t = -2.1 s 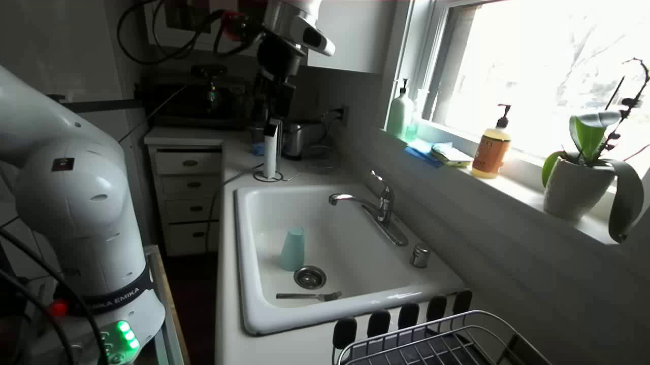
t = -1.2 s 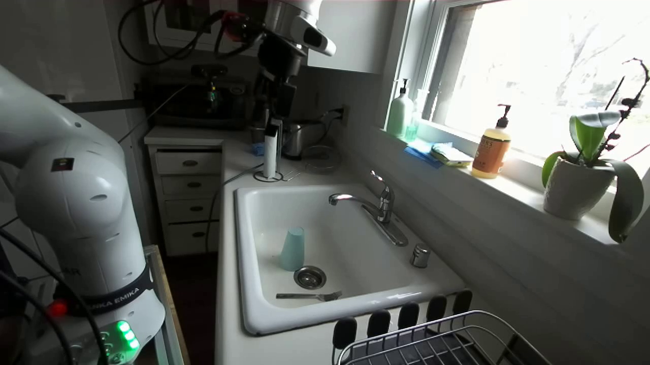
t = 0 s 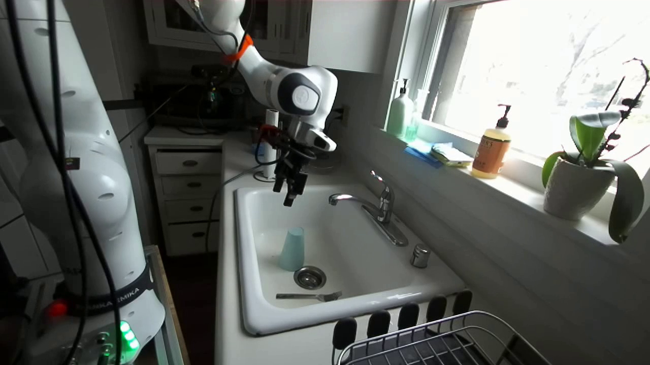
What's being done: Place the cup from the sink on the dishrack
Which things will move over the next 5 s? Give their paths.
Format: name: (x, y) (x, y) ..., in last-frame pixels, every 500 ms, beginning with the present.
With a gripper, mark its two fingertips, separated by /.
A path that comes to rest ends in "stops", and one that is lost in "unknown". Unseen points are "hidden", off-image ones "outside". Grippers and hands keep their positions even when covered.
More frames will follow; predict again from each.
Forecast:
light blue cup: (292, 250) (292, 250) (292, 250) (292, 250) (293, 250) (293, 249) (295, 245) (291, 235) (289, 226) (288, 217) (288, 209)
gripper: (288, 205)/(277, 192) (290, 223)/(279, 210) (291, 224)/(280, 210) (298, 232)/(285, 218) (302, 237)/(289, 224) (302, 238)/(293, 229) (305, 235)/(295, 226) (301, 223)/(292, 215) (299, 208)/(291, 201) (298, 190)/(291, 185) (297, 190)/(290, 185)

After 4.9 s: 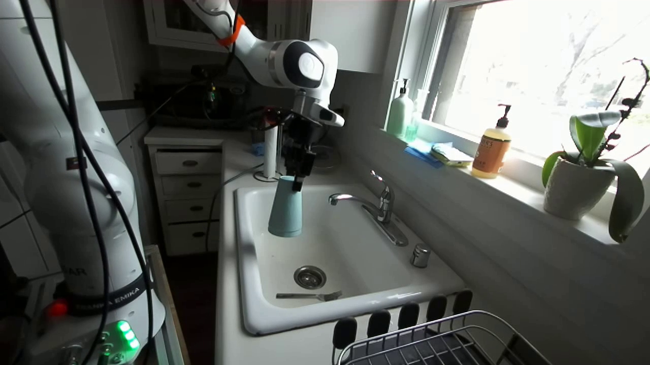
light blue cup: (286, 209) (296, 212) (306, 216) (319, 228) (322, 252) (339, 273) (338, 288) (339, 301) (339, 311) stops
gripper: (297, 190)/(290, 185) (306, 188)/(296, 187) (318, 187)/(309, 187) (335, 194)/(321, 193) (339, 224)/(323, 215) (354, 246)/(337, 233) (353, 260)/(337, 245) (355, 279)/(339, 261) (356, 285)/(340, 267) (360, 288)/(338, 262) (365, 281)/(342, 257)

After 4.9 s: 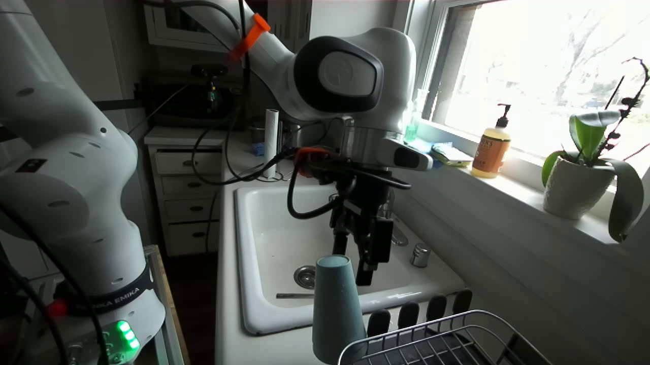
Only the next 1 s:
gripper: (363, 284)/(340, 259) (372, 269)/(347, 248) (367, 228)/(347, 213)

